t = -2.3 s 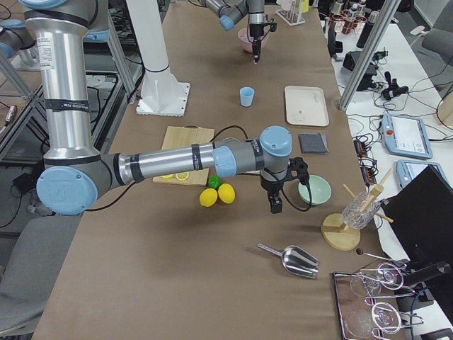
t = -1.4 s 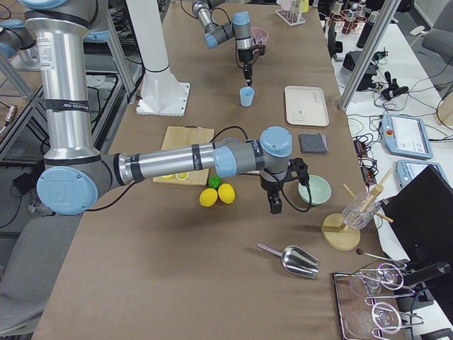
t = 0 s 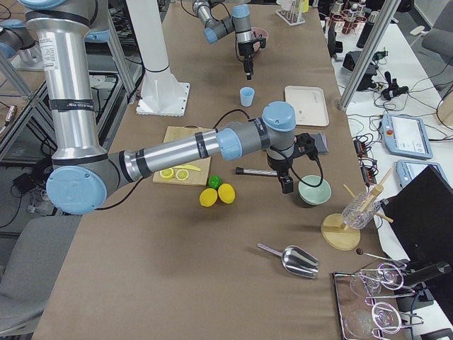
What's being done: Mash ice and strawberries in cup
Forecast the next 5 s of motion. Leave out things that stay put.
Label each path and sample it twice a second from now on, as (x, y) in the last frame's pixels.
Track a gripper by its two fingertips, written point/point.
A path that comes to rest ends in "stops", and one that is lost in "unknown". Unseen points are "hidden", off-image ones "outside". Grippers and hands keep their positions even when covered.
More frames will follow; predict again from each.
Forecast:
robot's left gripper: (252, 78)/(250, 82) (270, 49)/(270, 53) (283, 10)/(283, 17) outside/(277, 2) stops
robot's right gripper: (277, 170)/(286, 191) (285, 163)/(294, 183) (279, 151)/(287, 169) (270, 129)/(275, 143) (266, 134)/(271, 146) (266, 139)/(271, 151) (267, 143)/(270, 153) (269, 145)/(271, 149) (278, 113)/(280, 118) (266, 84)/(268, 88) (253, 83)/(255, 87)

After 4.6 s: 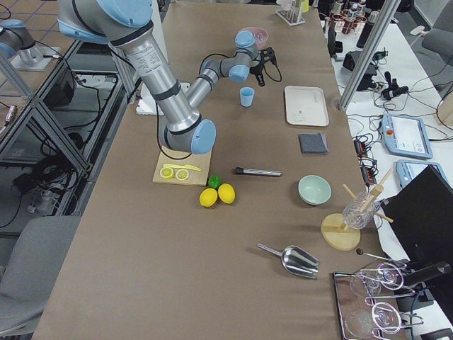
robot's right gripper: (262, 82)/(263, 86) (252, 84)/(254, 89) (248, 88)/(249, 93) (243, 84)/(245, 89) (243, 84)/(245, 88) (244, 84)/(246, 89) (245, 82)/(248, 91) (249, 79)/(254, 92) (268, 102)/(270, 117) (274, 123)/(276, 138) (270, 134)/(271, 148)

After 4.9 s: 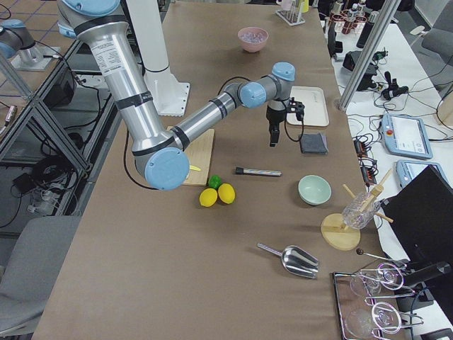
robot's left gripper: outside/(279, 4) outside/(281, 3) outside/(282, 4) outside/(284, 4) outside/(287, 4) outside/(289, 4) stops
robot's right gripper: (271, 132)/(272, 146) (266, 142)/(266, 156) (271, 153)/(271, 168) (269, 156)/(270, 171) (270, 163)/(272, 178) (272, 163)/(273, 179) (271, 166)/(272, 176) (271, 168)/(272, 176) (270, 169)/(271, 178) (270, 172)/(270, 177) (277, 163)/(278, 167)

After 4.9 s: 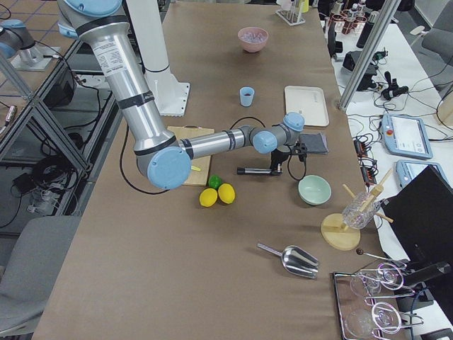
steel muddler with black tip: (259, 171) (266, 138) (273, 108) (270, 99) (267, 92) (262, 86) (257, 80) (251, 74) (250, 71) (253, 70) (256, 69)
robot's left gripper: outside/(292, 3) outside/(292, 4) outside/(292, 4) outside/(292, 1) outside outside outside outside outside stops
robot's right gripper: (275, 166)/(275, 171) (286, 136)/(287, 141) (285, 102)/(287, 107) (280, 87)/(283, 92) (270, 79)/(274, 83) (265, 75)/(269, 78) (261, 72)/(266, 76) (252, 64)/(256, 68) (254, 57)/(258, 61) (258, 55)/(262, 58) (260, 59)/(263, 62)

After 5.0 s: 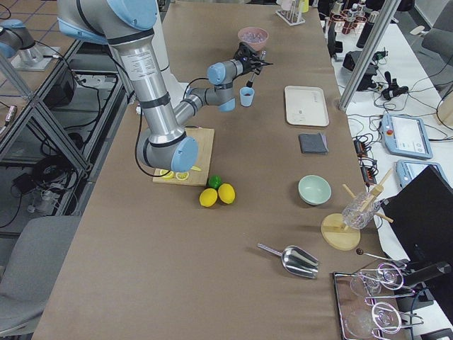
steel muddler with black tip: (256, 69) (255, 74) (252, 78) (251, 80) (252, 80) (254, 76) (256, 72) (255, 74) (253, 78) stops
robot's right gripper: (260, 59)/(263, 63) (258, 64)/(261, 67) (255, 67)/(258, 70) (254, 70)/(257, 73) (254, 70)/(258, 73) (255, 64)/(259, 67) (259, 61)/(262, 64) (256, 66)/(260, 70) stops

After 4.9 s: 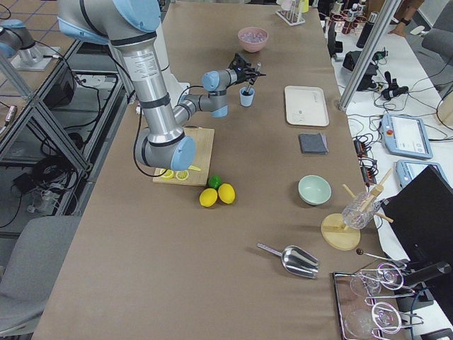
steel muddler with black tip: (252, 81) (255, 74) (259, 67) (264, 64) (272, 73) (271, 93) (271, 112) (269, 131) (264, 144) (258, 157) (255, 164)
robot's right gripper: (256, 70)/(259, 73) (260, 63)/(263, 67) (262, 54)/(266, 57) (266, 51)/(270, 55) (278, 61)/(281, 64) (282, 81)/(285, 85) (284, 101)/(286, 105) (281, 127)/(282, 132) (274, 144)/(274, 149) (269, 159)/(269, 164) (266, 167)/(266, 172)

